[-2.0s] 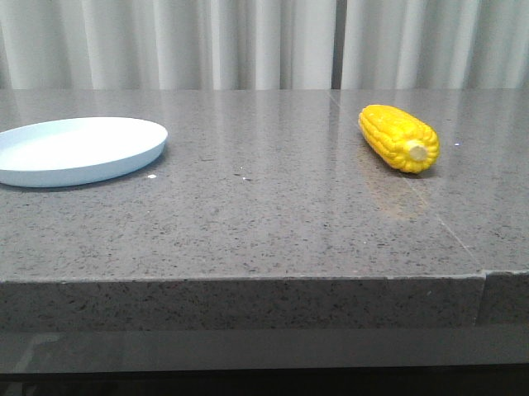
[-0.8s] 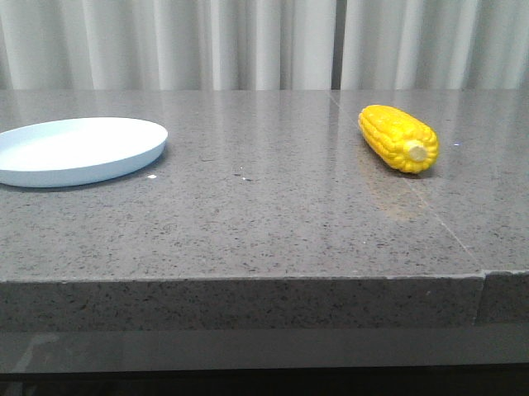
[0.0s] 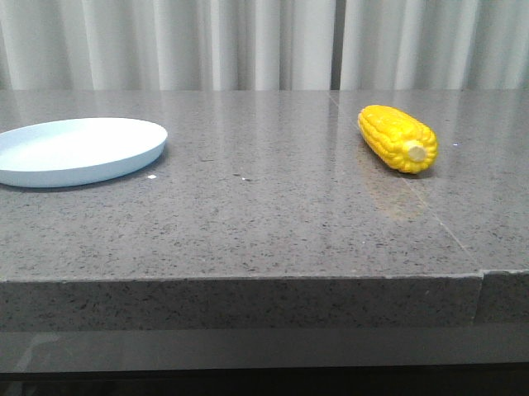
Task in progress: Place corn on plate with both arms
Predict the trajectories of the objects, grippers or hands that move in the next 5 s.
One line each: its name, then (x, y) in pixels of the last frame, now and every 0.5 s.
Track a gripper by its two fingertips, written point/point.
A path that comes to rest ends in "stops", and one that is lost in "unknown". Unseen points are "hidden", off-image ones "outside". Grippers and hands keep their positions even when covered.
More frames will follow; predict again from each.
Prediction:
light blue plate: (71, 152) (71, 152) (71, 152) (71, 152) (71, 152) (93, 152) (203, 114) (236, 150) (237, 156) stops
robot's left gripper: outside outside outside outside outside/(27, 141) (9, 140)/(12, 139) (119, 59)/(120, 58) (155, 124)/(162, 122) (60, 32)/(101, 24) outside outside

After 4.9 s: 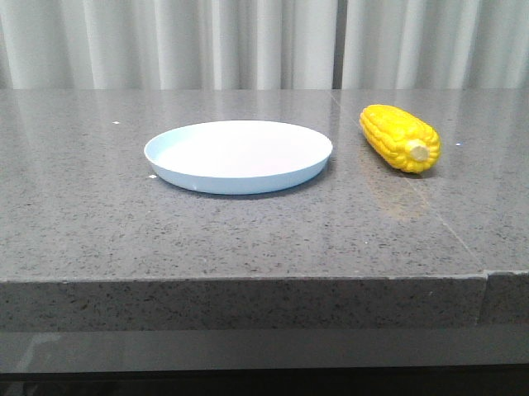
yellow corn cob: (399, 139) (399, 139) (399, 139) (401, 139) (404, 116) (332, 101) (246, 139) (235, 140) stops
robot's right gripper: outside outside outside (393, 81)/(456, 98) (380, 120)/(416, 129) (327, 64)/(367, 75) (229, 132)/(270, 142) (213, 71)/(280, 93) outside outside outside

